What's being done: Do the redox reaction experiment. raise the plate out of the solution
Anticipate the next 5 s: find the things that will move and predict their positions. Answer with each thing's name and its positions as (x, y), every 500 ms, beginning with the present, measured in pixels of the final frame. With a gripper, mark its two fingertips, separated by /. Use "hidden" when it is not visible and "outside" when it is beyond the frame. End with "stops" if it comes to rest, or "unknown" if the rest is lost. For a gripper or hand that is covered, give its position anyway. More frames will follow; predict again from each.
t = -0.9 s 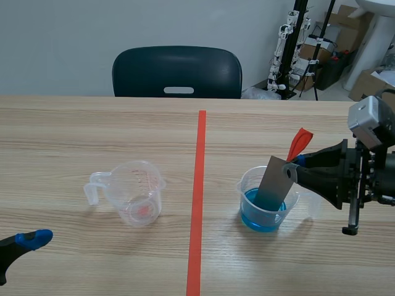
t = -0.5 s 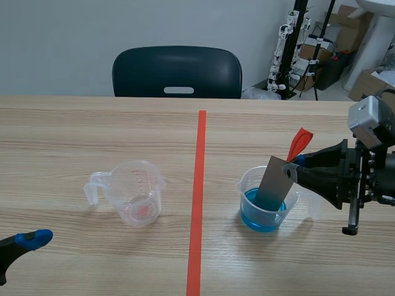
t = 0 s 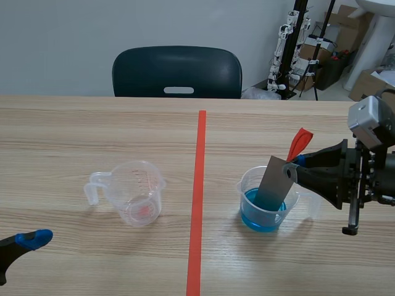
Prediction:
metal plate with red ribbon: (273, 187) (274, 185) (276, 183) (281, 166) (283, 149) (286, 132) (290, 118) (296, 111) (303, 104) (306, 102) (305, 101)
robot's left gripper: (47, 243)/outside (47, 243)/outside (47, 243)/outside (47, 243)/outside (47, 243)/outside outside/(1, 287) (36, 207)/(36, 207) (132, 188)/(132, 188) (172, 158)/(172, 158) (203, 164)/(203, 164) (217, 159)/(217, 159)
robot's right gripper: (290, 164)/(291, 164) (293, 163)/(293, 162) (295, 159)/(295, 158) (300, 140)/(300, 140) (299, 134)/(300, 133) (308, 101)/(308, 101) (315, 72)/(315, 72) (327, 52)/(328, 52) (329, 56)/(329, 56) (333, 57)/(334, 56) (333, 55)/(334, 55)

